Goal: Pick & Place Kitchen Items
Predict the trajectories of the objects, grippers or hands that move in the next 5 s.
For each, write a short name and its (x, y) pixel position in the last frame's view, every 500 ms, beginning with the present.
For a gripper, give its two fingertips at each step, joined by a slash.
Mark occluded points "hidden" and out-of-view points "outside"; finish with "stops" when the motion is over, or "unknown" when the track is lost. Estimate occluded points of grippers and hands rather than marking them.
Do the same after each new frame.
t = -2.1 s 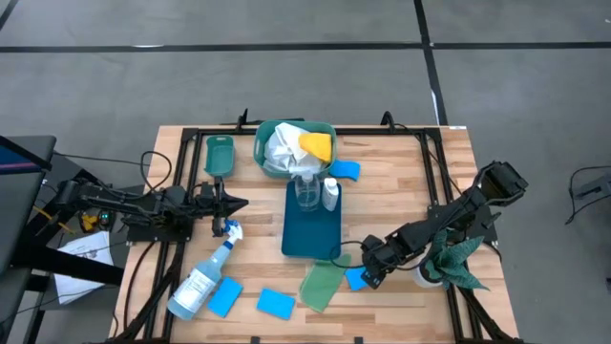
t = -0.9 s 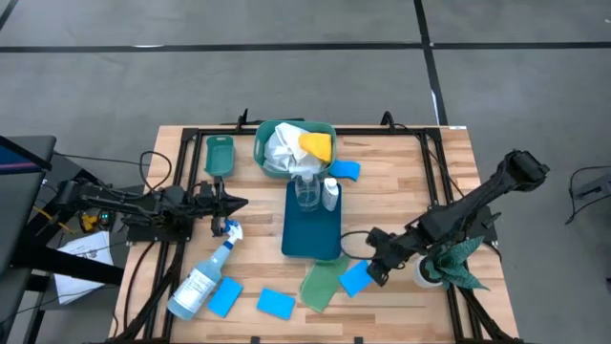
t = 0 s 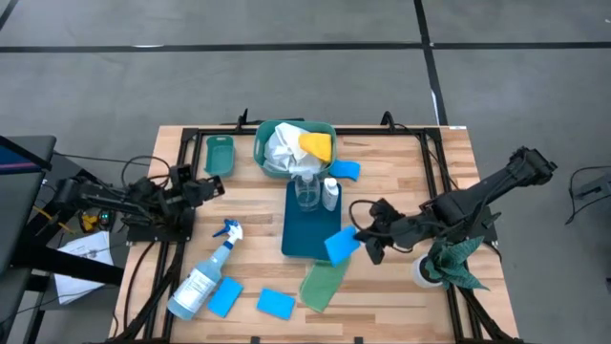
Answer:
blue sponge: (342, 245) (340, 217) (339, 189) (339, 180) (339, 176) (335, 177) (331, 178) (293, 158) (252, 138) (243, 113) (252, 85)
robot's left gripper: (215, 185)/(215, 185) (236, 182)/(236, 182) (257, 177)/(249, 186) (316, 176)/(313, 189) (322, 181)/(323, 192) (322, 180)/(325, 188) (322, 184)/(322, 184) (287, 164)/(287, 164) (236, 138)/(236, 138) (230, 128)/(230, 128) (244, 87)/(244, 87)
robot's right gripper: (354, 237)/(354, 237) (353, 195)/(353, 195) (351, 176)/(351, 176) (353, 169)/(353, 169) (353, 167)/(353, 167) (347, 168)/(347, 168) (346, 172)/(346, 172) (342, 180)/(346, 172) (344, 181)/(349, 170) (344, 181)/(349, 170) (343, 172)/(348, 163)

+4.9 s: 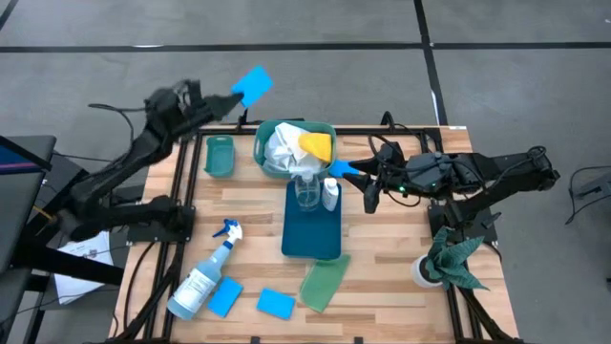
blue sponge: (252, 87) (252, 77) (253, 66) (234, 89) (210, 121) (210, 144) (218, 157) stops
robot's left gripper: (243, 94)/(243, 94) (246, 66)/(246, 66) (243, 64)/(243, 64) (229, 93)/(229, 93) (207, 122)/(207, 122) (206, 147)/(206, 147) (218, 159)/(218, 159) (219, 158)/(219, 158) (219, 159)/(219, 159) (219, 159)/(219, 156) (219, 160)/(219, 154)
robot's right gripper: (343, 174)/(348, 164) (344, 166)/(349, 159) (339, 169)/(344, 163) (335, 171)/(341, 165) (334, 176)/(339, 169) (332, 187)/(336, 179) stops

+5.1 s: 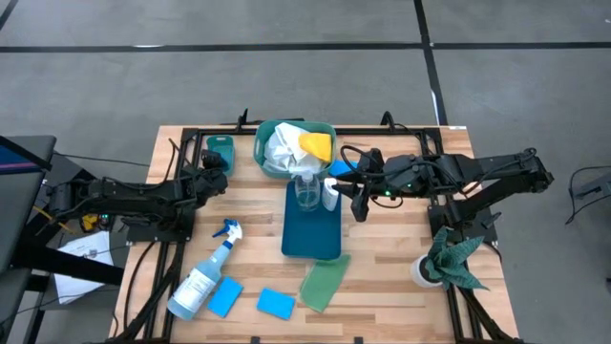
robot's left gripper: (219, 160)/(219, 154) (221, 161)/(221, 154) (222, 158)/(222, 157) (225, 160)/(225, 159) (225, 160)/(225, 157) (240, 143)/(241, 142) (260, 181)/(258, 184) (269, 234)/(268, 238) (267, 288)/(263, 298) (269, 295)/(264, 305) (279, 289)/(276, 300)
robot's right gripper: (333, 186)/(336, 178) (333, 186)/(336, 178) (333, 186)/(336, 178) (333, 186)/(336, 178) (332, 188)/(335, 179) (332, 188)/(335, 179) (333, 190)/(335, 181) (333, 196)/(336, 187) (335, 205)/(337, 196) (338, 213)/(340, 204) (333, 215)/(336, 206)

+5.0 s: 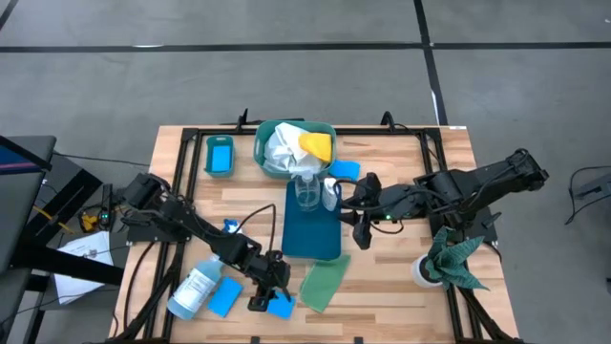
blue sponge: (276, 304) (275, 304) (274, 306) (270, 306) (269, 277) (262, 215) (251, 178) (232, 148) (224, 147) (220, 149) (219, 151)
robot's left gripper: (279, 289)/(276, 300) (278, 293)/(274, 302) (275, 298)/(275, 299) (270, 302)/(269, 302) (268, 274)/(268, 274) (255, 212)/(255, 212) (243, 176)/(243, 176) (225, 149)/(225, 149) (213, 145)/(213, 145) (211, 149)/(211, 149) (209, 152)/(209, 152)
robot's right gripper: (333, 215)/(336, 206) (333, 215)/(336, 206) (333, 215)/(336, 206) (333, 215)/(336, 206) (334, 214)/(337, 205) (335, 211)/(338, 202) (334, 206)/(337, 197) (334, 205)/(337, 197) (332, 200)/(337, 192) stops

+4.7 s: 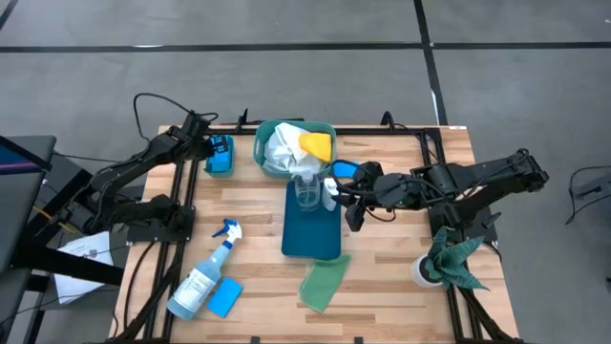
robot's left gripper: (211, 150)/(211, 150) (209, 150)/(209, 150) (213, 157)/(213, 157) (212, 154)/(212, 154) (211, 158)/(211, 158) (212, 157)/(212, 157) (210, 157)/(213, 157) (210, 154)/(215, 153) (214, 142)/(219, 140) (216, 142)/(220, 141) (243, 160)/(243, 161)

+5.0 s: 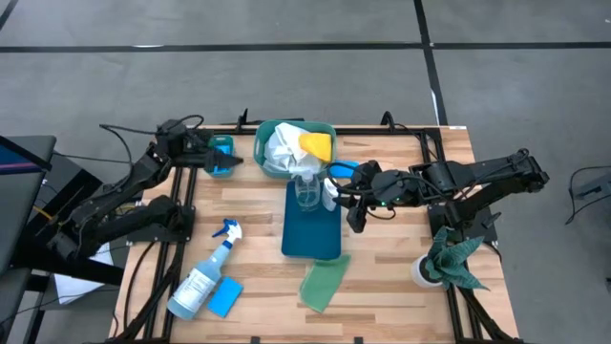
spray bottle: (202, 276) (202, 276) (202, 276) (202, 276) (202, 276) (202, 276) (202, 276) (202, 276) (202, 276) (204, 273) (209, 262)
robot's left gripper: (243, 160)/(243, 161) (250, 197)/(248, 199) (250, 237)/(249, 240) (241, 249)/(242, 253) (232, 243)/(236, 246) (224, 240)/(231, 244) (221, 237)/(231, 245) (224, 240)/(234, 247) (225, 241)/(232, 246) (226, 242)/(231, 246) (235, 227)/(239, 231)
robot's right gripper: (333, 199)/(337, 191) (333, 203)/(337, 195) (334, 206)/(337, 197) (335, 210)/(338, 202) stops

